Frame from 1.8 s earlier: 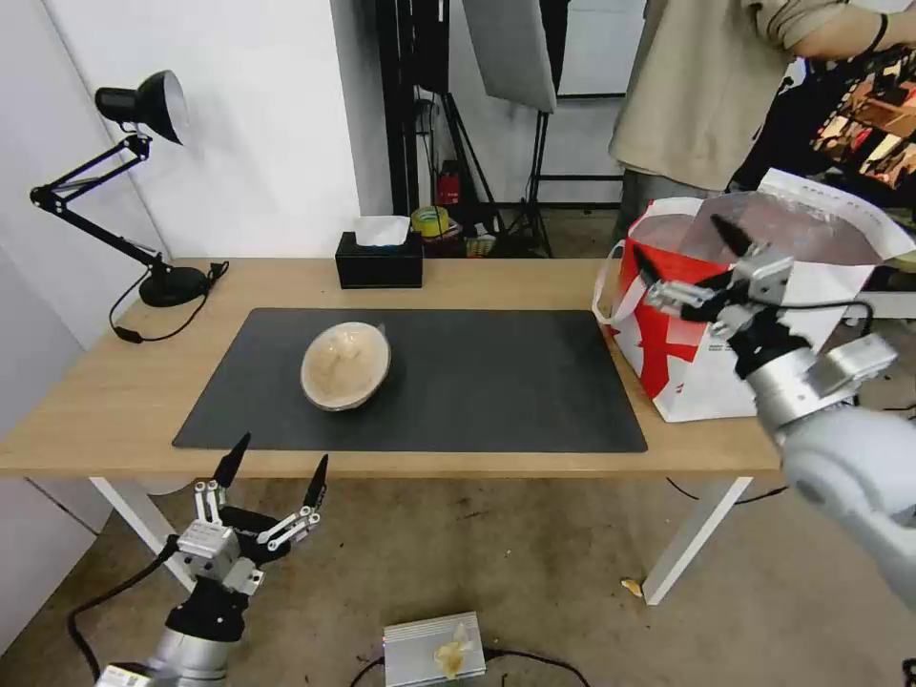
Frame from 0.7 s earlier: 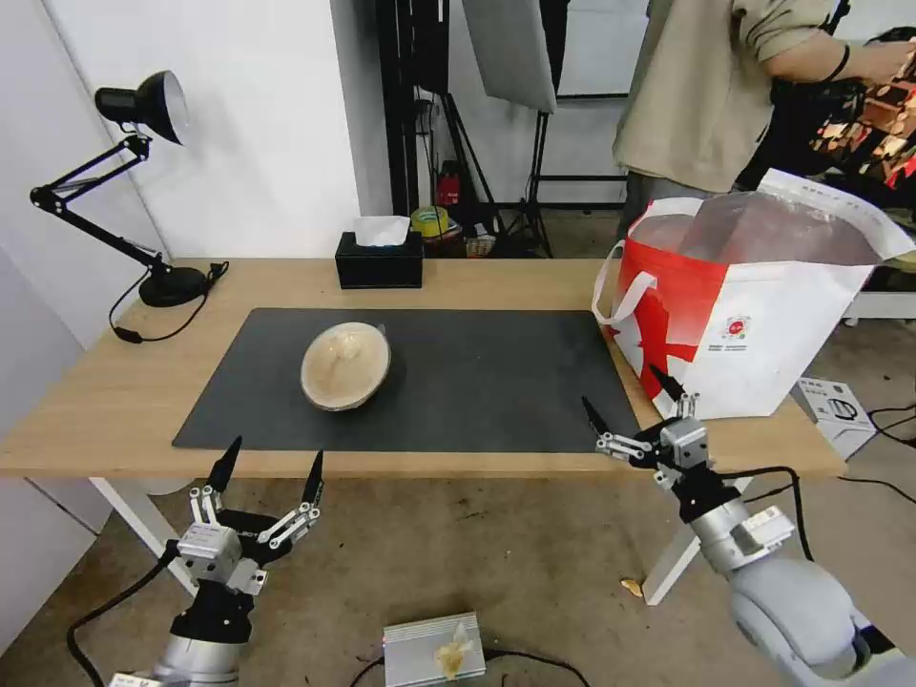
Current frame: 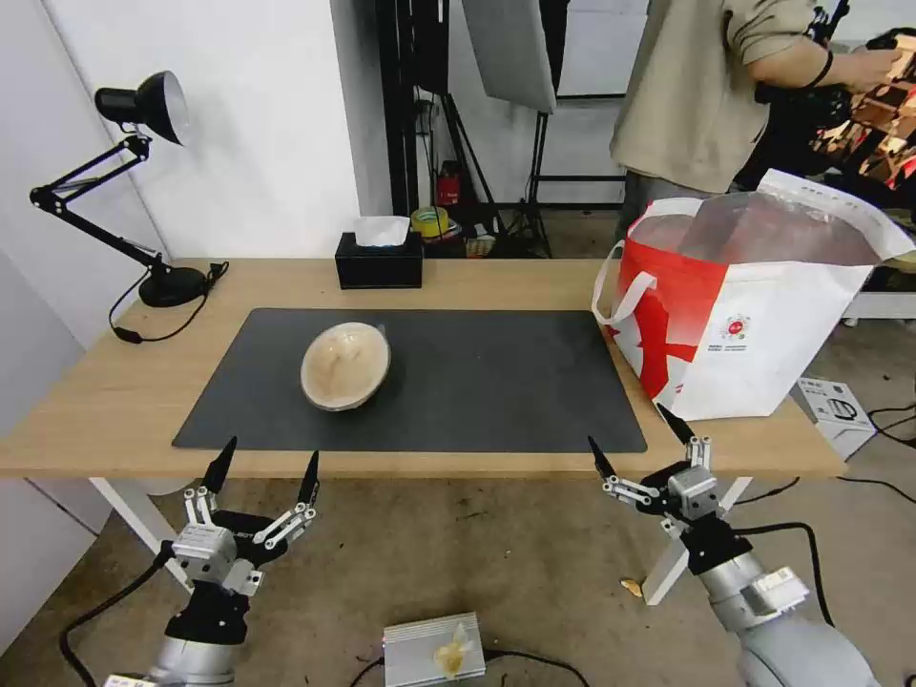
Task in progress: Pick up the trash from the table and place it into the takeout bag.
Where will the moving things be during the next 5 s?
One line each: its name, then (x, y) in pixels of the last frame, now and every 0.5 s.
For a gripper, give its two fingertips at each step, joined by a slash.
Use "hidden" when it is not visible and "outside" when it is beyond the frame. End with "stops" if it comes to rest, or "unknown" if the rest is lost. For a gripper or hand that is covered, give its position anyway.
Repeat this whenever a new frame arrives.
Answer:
robot's left gripper: (233, 444)/(317, 457) (242, 440)/(325, 454) (246, 439)/(328, 455) (259, 407)/(334, 430) (281, 369)/(346, 408) (275, 366)/(332, 413) (288, 379)/(343, 427) (298, 377)/(351, 425) (315, 365)/(365, 413) (341, 363)/(386, 410) (347, 363)/(390, 407)

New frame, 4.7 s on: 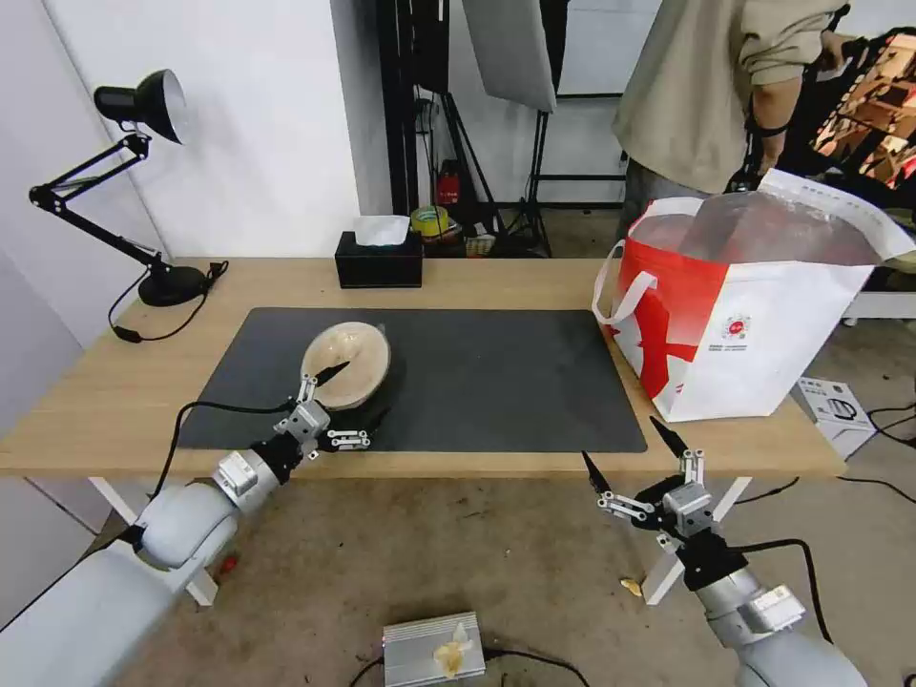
beige disposable bowl: (345, 366) (345, 366) (345, 366) (344, 365) (343, 362) (333, 357) (327, 355) (323, 346) (327, 317) (372, 275) (436, 244)
robot's left gripper: (346, 363)/(389, 410) (341, 363)/(384, 407) (331, 365)/(371, 409) (329, 362)/(368, 406) (332, 357)/(363, 391) (345, 369)/(355, 381) (347, 379)/(348, 380) (343, 367)/(343, 367) (346, 329)/(346, 330) (394, 295)/(394, 295) (466, 268)/(467, 269)

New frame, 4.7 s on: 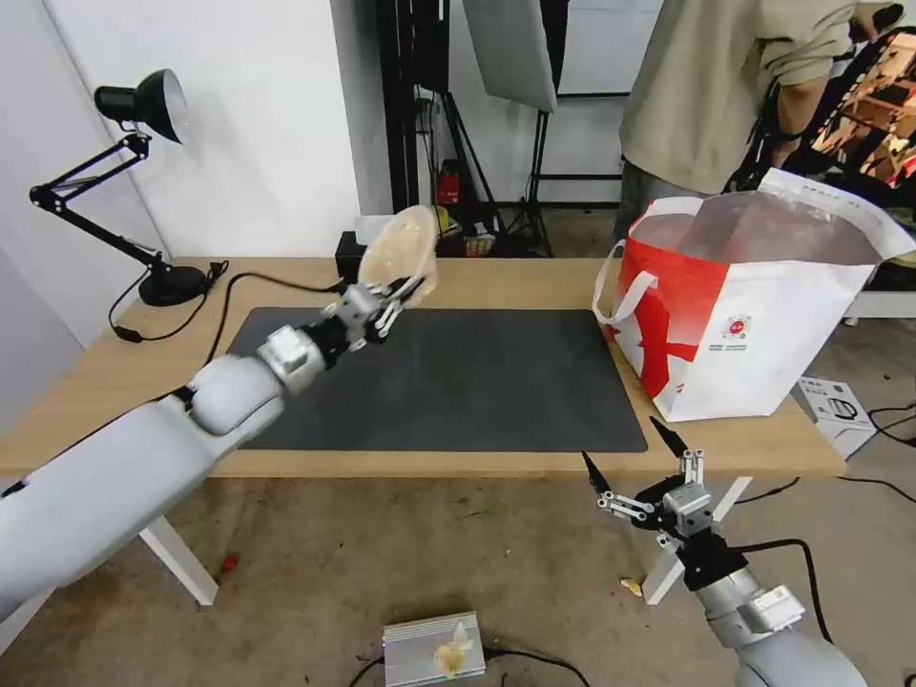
beige disposable bowl: (399, 258) (461, 234) (529, 219) (586, 220) (646, 218) (669, 207) (682, 193) (689, 183) (696, 175) (677, 210) (666, 226)
robot's left gripper: (421, 276)/(422, 277) (490, 255)/(490, 256) (551, 240)/(551, 241) (606, 250)/(606, 251) (661, 253)/(661, 254) (671, 246)/(671, 247) (682, 232)/(682, 233) (693, 211)/(693, 212) (693, 217)/(693, 217) (671, 249)/(670, 250) (660, 265)/(660, 265)

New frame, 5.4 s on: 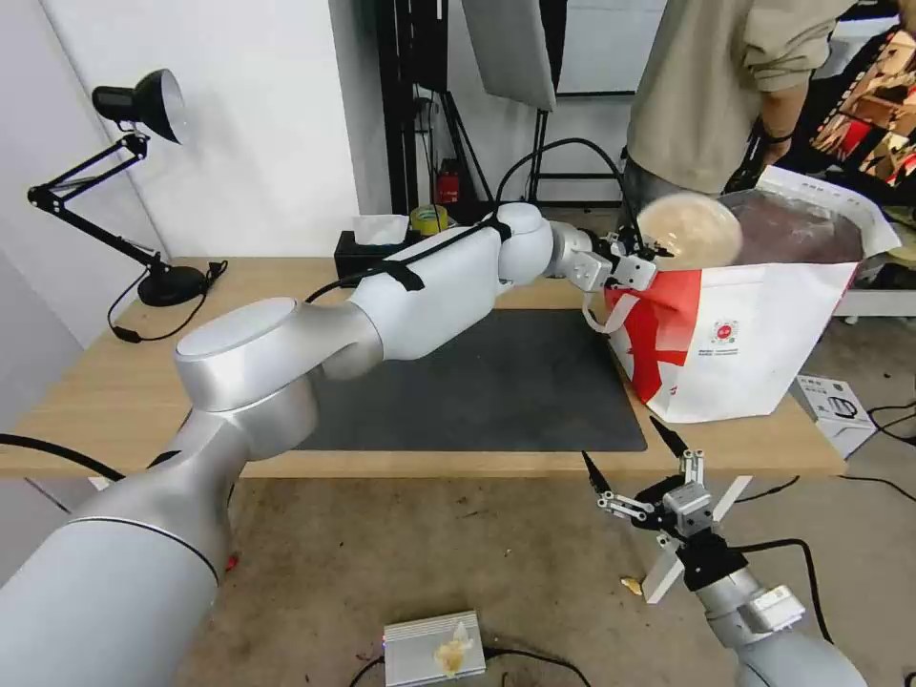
robot's left gripper: (674, 249)/(661, 274) (684, 219)/(655, 279) (696, 172)/(676, 244) (676, 81)/(692, 160) (518, 45)/(577, 77) (438, 98)/(499, 101) (377, 161)/(434, 156) (305, 189)/(368, 196) (240, 260)/(309, 275) (243, 344)/(313, 355) (255, 405)/(331, 420)

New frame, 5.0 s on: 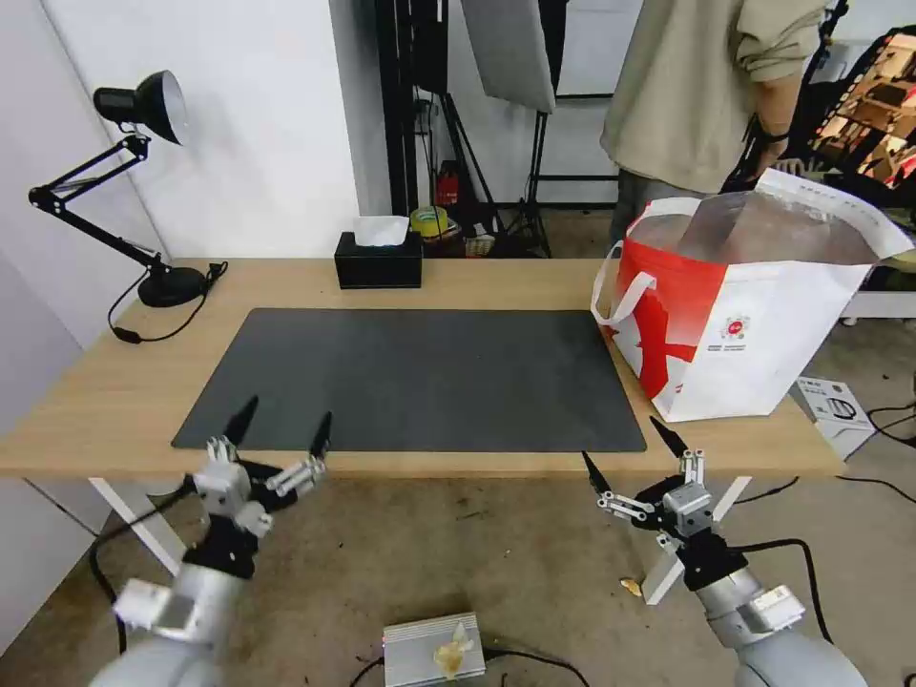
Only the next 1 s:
robot's left gripper: (255, 405)/(331, 420) (263, 457)/(341, 476) (262, 471)/(338, 492)

